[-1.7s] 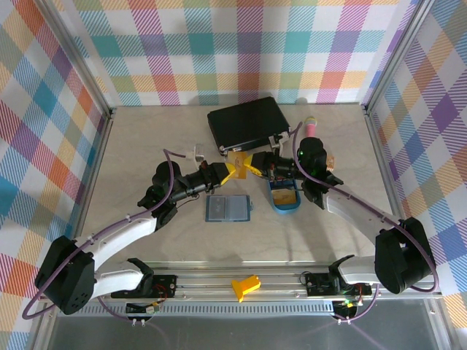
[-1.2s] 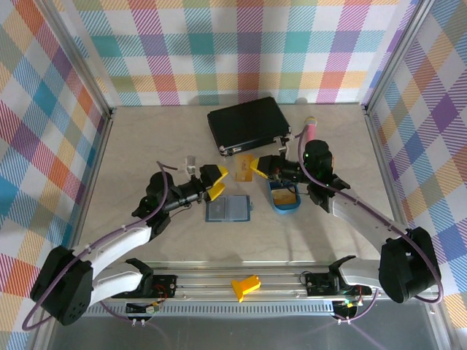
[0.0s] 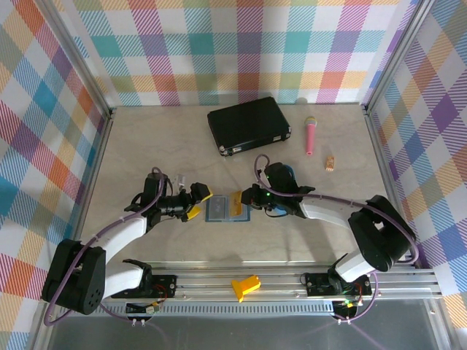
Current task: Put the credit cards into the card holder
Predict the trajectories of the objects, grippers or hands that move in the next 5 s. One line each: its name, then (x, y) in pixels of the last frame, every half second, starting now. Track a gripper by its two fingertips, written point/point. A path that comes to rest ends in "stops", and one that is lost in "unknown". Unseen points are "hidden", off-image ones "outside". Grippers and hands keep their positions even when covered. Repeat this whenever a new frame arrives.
gold credit card: (235, 204) (234, 204) (233, 204) (232, 204) (231, 205) (231, 206) (229, 207) (227, 208) stops
robot's left gripper: (200, 208)/(212, 195) (201, 210)/(213, 197) (205, 213)/(218, 201) (206, 214)/(219, 202) (209, 213)/(222, 201) stops
robot's right gripper: (241, 200)/(241, 200) (239, 200)/(240, 200) (238, 201)/(238, 201) (238, 200)/(238, 200) (237, 203)/(238, 203) (237, 203)/(237, 203) (234, 203)/(234, 203) (234, 206)/(234, 206) (231, 206)/(231, 206) stops

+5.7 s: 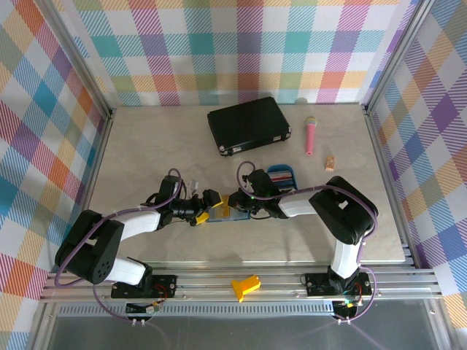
robot's left gripper: (209, 214)/(222, 202) (209, 214)/(223, 202) (208, 215)/(222, 204) (193, 210)/(211, 202) (187, 217)/(206, 211) stops
robot's right gripper: (228, 204)/(228, 204) (225, 204)/(227, 205) (228, 196)/(236, 198) (226, 196)/(236, 197) (221, 202)/(232, 203) (219, 203)/(230, 204) (220, 205)/(230, 206) (219, 206)/(228, 207) (218, 206)/(225, 207) stops

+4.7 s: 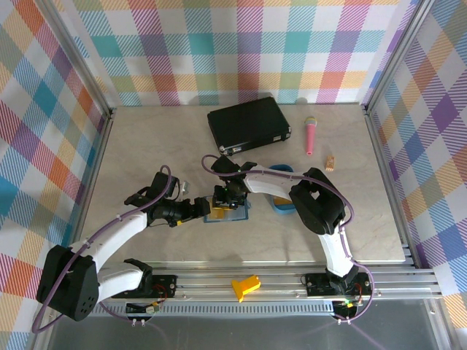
robot's left gripper: (189, 218)/(209, 212) (189, 217)/(208, 212) (189, 217)/(208, 212) (191, 220)/(209, 213) (192, 219)/(208, 213) (194, 215)/(200, 213) (199, 213)/(199, 213) stops
robot's right gripper: (218, 207)/(224, 208) (217, 209)/(222, 209) (215, 207)/(221, 207) (218, 205)/(225, 205) (243, 188)/(252, 188) (223, 203)/(230, 202) (219, 203)/(225, 202) (217, 206)/(223, 206) stops

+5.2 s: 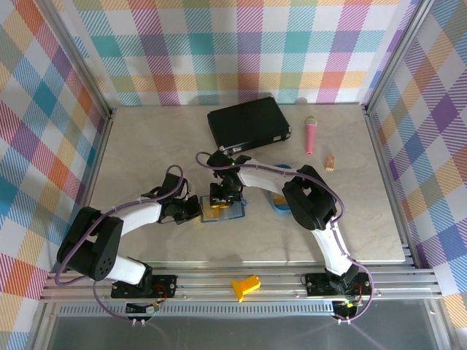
gold credit card: (212, 208) (212, 208) (212, 208) (212, 208) (221, 206) (230, 205) (226, 207) hidden hidden hidden hidden
blue card holder: (223, 207) (223, 207) (223, 207) (223, 207) (230, 205) (236, 205) (226, 207) (225, 208) (225, 207) (227, 207) (229, 206)
robot's left gripper: (200, 212)/(200, 212) (200, 212)/(200, 212) (193, 208)/(199, 206) (186, 215)/(196, 211) (191, 213)/(204, 208) (196, 208)/(207, 203) (191, 213)/(203, 207) (187, 219)/(199, 213) (185, 221)/(197, 214) (183, 219)/(196, 211) (182, 218)/(196, 210)
robot's right gripper: (215, 206)/(220, 206) (222, 199)/(230, 199) (244, 199)/(254, 198) (244, 203)/(249, 202) (259, 195)/(259, 195) (250, 194)/(250, 194) (222, 195)/(222, 195) (207, 198)/(208, 198) (207, 204)/(208, 204) (205, 204)/(211, 205) (199, 193)/(212, 193)

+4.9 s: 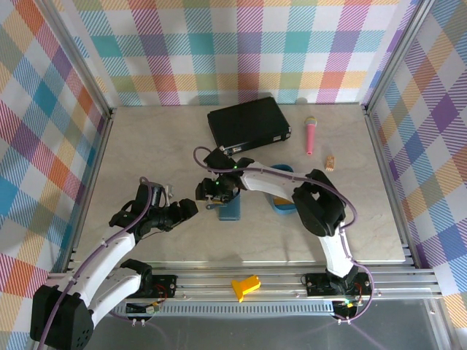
blue card holder: (229, 206) (229, 206) (229, 206) (229, 206) (229, 206) (229, 206) (229, 206) (229, 206) (230, 206) (231, 200) (239, 201)
robot's left gripper: (182, 218)/(196, 210) (186, 216)/(198, 208) (187, 215)/(199, 207) (186, 214)/(199, 207) (194, 211)/(206, 205) (217, 204)/(220, 203) (223, 202)/(225, 202) (222, 204)/(224, 203) (223, 203)/(225, 203) (218, 201)/(222, 199) (195, 184)/(205, 183)
robot's right gripper: (200, 199)/(213, 200) (232, 189)/(241, 189) (228, 209)/(234, 208) (228, 209)/(233, 209) (234, 194)/(242, 194) (240, 203)/(248, 203) (240, 204)/(247, 205) (237, 207)/(244, 208) (234, 208)/(240, 210) (238, 200)/(238, 200) (267, 170)/(267, 170)

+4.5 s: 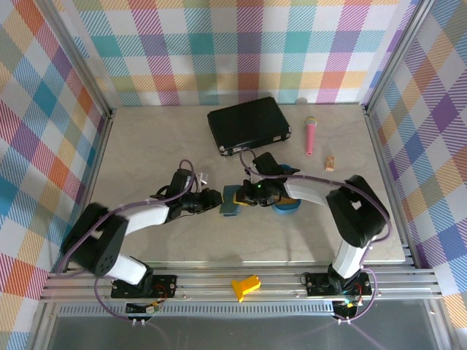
blue card holder: (231, 200) (239, 201) (247, 203) (255, 205) (243, 212) stops
robot's left gripper: (218, 201)/(223, 200) (196, 184)/(205, 183) (192, 194)/(202, 192) (185, 200)/(196, 196) (180, 204)/(191, 200) (180, 212)/(191, 208) (204, 212)/(213, 210) (211, 202)/(220, 198) (213, 202)/(222, 198) (216, 203)/(225, 200) (229, 207)/(238, 205)
robot's right gripper: (238, 201)/(238, 201) (266, 170)/(267, 170) (264, 193)/(265, 193) (254, 202)/(254, 202) (233, 212)/(242, 209) (220, 202)/(233, 201) (266, 192)/(279, 192) (253, 187)/(266, 187) (257, 188)/(271, 186) (255, 186)/(266, 186) (267, 206)/(276, 206)

